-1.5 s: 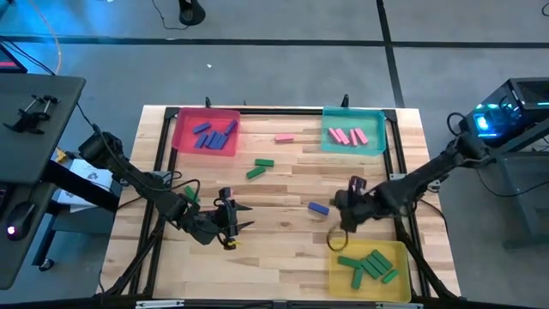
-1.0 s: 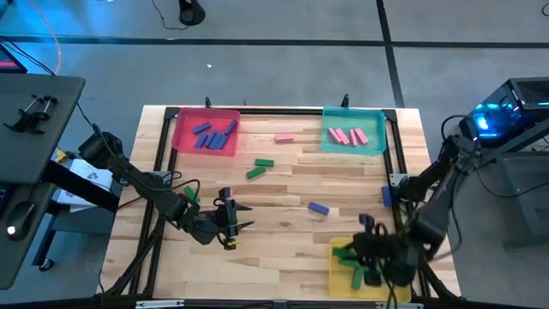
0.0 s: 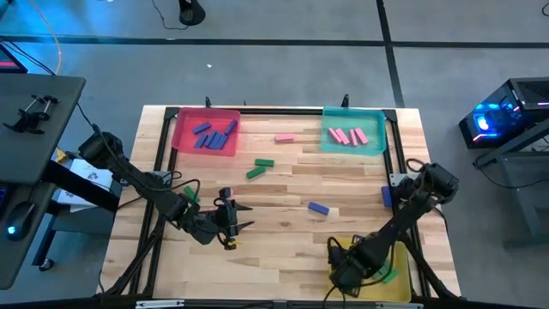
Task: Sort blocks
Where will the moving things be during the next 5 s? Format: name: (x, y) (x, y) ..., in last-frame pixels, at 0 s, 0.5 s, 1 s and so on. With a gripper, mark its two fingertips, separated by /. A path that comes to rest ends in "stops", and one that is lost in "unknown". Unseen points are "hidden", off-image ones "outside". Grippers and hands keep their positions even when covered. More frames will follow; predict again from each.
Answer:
blue block: (318, 208) hidden hidden hidden hidden hidden hidden (293, 208) (275, 208) (274, 211) (274, 213)
robot's left gripper: (253, 209)/(254, 221) (252, 202)/(254, 213) (235, 199)/(239, 209) (212, 182)/(219, 188) (225, 185)/(231, 192) (249, 195)/(252, 205) (253, 198)/(255, 208) (257, 199)/(258, 210) (275, 205)/(275, 218) (281, 203)/(281, 219) (281, 215)/(280, 220)
robot's right gripper: (350, 277)/(354, 265) (334, 245)/(338, 230) (294, 236)/(294, 220) (276, 219)/(278, 204) (276, 210)/(282, 197) (306, 210)/(308, 198) (315, 213)/(318, 204) (285, 206)/(286, 202) (268, 209)/(268, 204) (268, 213)/(268, 208) (268, 216)/(268, 208)

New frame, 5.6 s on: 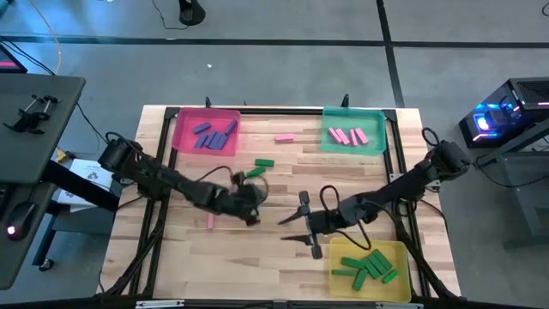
pink block: (211, 218) (211, 218) (211, 218) (211, 218) (211, 218) (211, 218) (211, 218) (211, 218) (211, 218) (217, 221) (243, 231)
robot's left gripper: (263, 193)/(264, 197) (225, 141)/(227, 144) (212, 131)/(215, 133) (212, 135)/(215, 138) (208, 123)/(216, 131) (224, 146)/(230, 155) (230, 203)/(231, 216) (199, 208)/(206, 215) (205, 213)/(213, 220) (211, 217)/(213, 220) (248, 231)/(248, 233)

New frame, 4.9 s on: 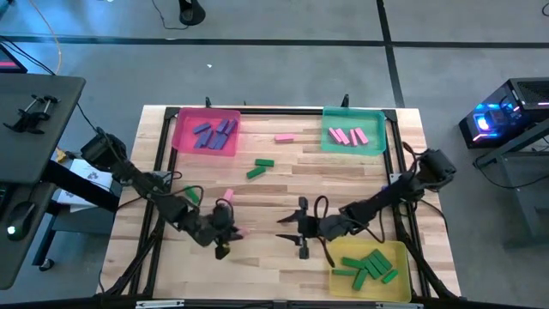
pink block: (241, 232) (249, 226) (257, 221) (293, 181) hidden hidden (366, 145) stops
robot's left gripper: (242, 234)/(242, 236) (261, 220)/(261, 223) (261, 221)/(261, 223) (261, 208)/(263, 218) (266, 212)/(267, 223) (266, 213)/(267, 224) (266, 213)/(267, 224) (266, 212)/(267, 222) (244, 204)/(247, 213) (199, 192)/(206, 198) (189, 194)/(198, 199)
robot's right gripper: (277, 234)/(277, 223) (264, 223)/(266, 213) (259, 223)/(259, 221) (287, 179)/(288, 178) (341, 136)/(342, 135) (363, 134)/(366, 132) (364, 140)/(370, 136) (342, 137)/(353, 130) (300, 183)/(307, 172) (285, 213)/(291, 201) (284, 213)/(289, 201)

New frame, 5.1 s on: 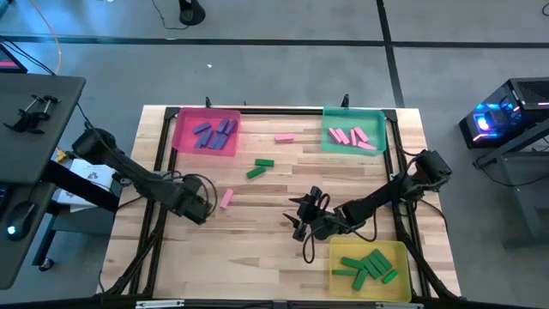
green block: hidden hidden hidden hidden hidden hidden (254, 211) (262, 211) (269, 212) (278, 215) (298, 225)
robot's left gripper: (188, 194)/(196, 200) (209, 207)/(215, 214) (205, 197)/(206, 207) (200, 187)/(201, 196) (204, 193)/(205, 198) (233, 194)/(234, 197) (265, 215)/(264, 220) (274, 212)/(274, 217) (274, 209)/(275, 213) (275, 211)/(274, 216) (274, 206)/(274, 221)
robot's right gripper: (284, 213)/(289, 201) (283, 213)/(289, 201) (283, 213)/(288, 201) (283, 213)/(288, 201) (283, 213)/(288, 201) (281, 218)/(285, 205) (270, 218)/(273, 204) (268, 224)/(269, 209) (267, 223)/(269, 208) (267, 215)/(267, 210) (291, 227)/(292, 222)

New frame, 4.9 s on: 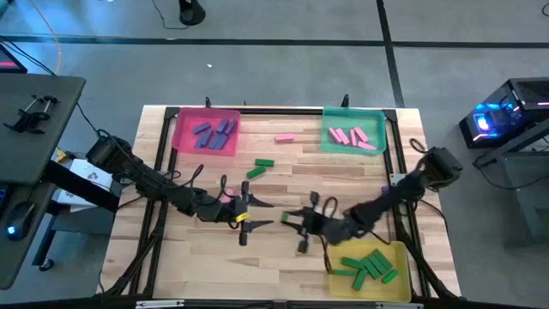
green block: (286, 217) (347, 258) hidden (365, 252) stops
robot's right gripper: (281, 218)/(282, 214) (341, 263)/(342, 259) (362, 258)/(365, 253) (371, 255)/(375, 249) (359, 216)/(364, 211) (383, 191)/(385, 188) (394, 194)/(394, 194) (386, 202)/(386, 202) (386, 198)/(386, 198) (387, 202)/(387, 202) (330, 190)/(330, 190)

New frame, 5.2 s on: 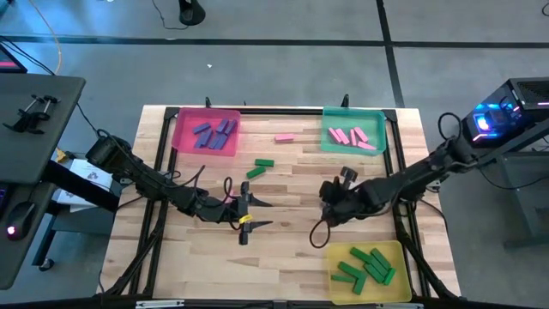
blue block: hidden hidden hidden (302, 199) (290, 211) (279, 223) (273, 211) (256, 171) hidden hidden hidden
robot's left gripper: (273, 207)/(273, 222) (273, 207)/(273, 221) (273, 207)/(273, 222) (270, 206)/(270, 220) (285, 208)/(285, 223) (288, 215)/(287, 230) (287, 220)/(287, 225) (256, 170)/(258, 175) (223, 136)/(226, 139) (204, 137)/(208, 141) (208, 128)/(217, 136)
robot's right gripper: (325, 191)/(326, 190) (323, 210)/(320, 197) (328, 207)/(325, 196) (295, 196)/(295, 192) (285, 217)/(285, 212) (277, 226)/(276, 221) (276, 227)/(275, 218) (291, 222)/(294, 210) (295, 235)/(297, 223) stops

